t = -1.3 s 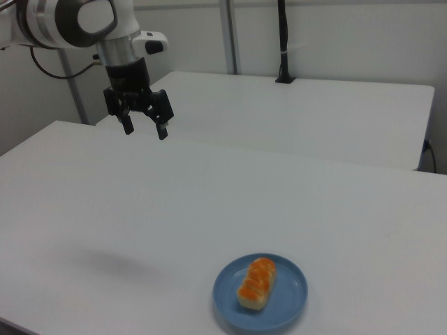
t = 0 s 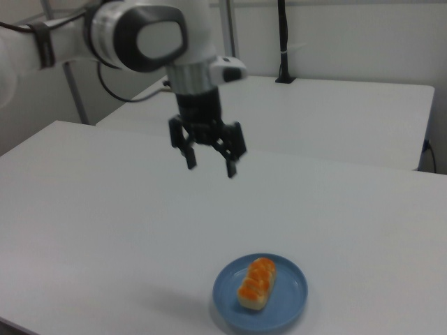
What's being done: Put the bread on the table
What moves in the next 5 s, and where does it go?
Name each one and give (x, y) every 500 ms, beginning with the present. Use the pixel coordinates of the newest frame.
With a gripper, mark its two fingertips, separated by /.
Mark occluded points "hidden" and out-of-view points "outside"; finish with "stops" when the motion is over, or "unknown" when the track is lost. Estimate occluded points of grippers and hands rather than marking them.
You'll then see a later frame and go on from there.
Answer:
orange-topped bread roll: (257, 283) (257, 283) (257, 283) (256, 282) (255, 280) (221, 260) (181, 237) (171, 236) (169, 240) stops
gripper: (232, 176)/(195, 169) (267, 248)/(229, 238) (275, 273)/(237, 263) (278, 292)/(245, 285) (270, 293)/(251, 289) (234, 257)/(217, 254) (186, 236)/(171, 235) (185, 232)/(157, 230) (168, 163)/(140, 164) (156, 134)/(128, 133) (158, 131)/(130, 128)

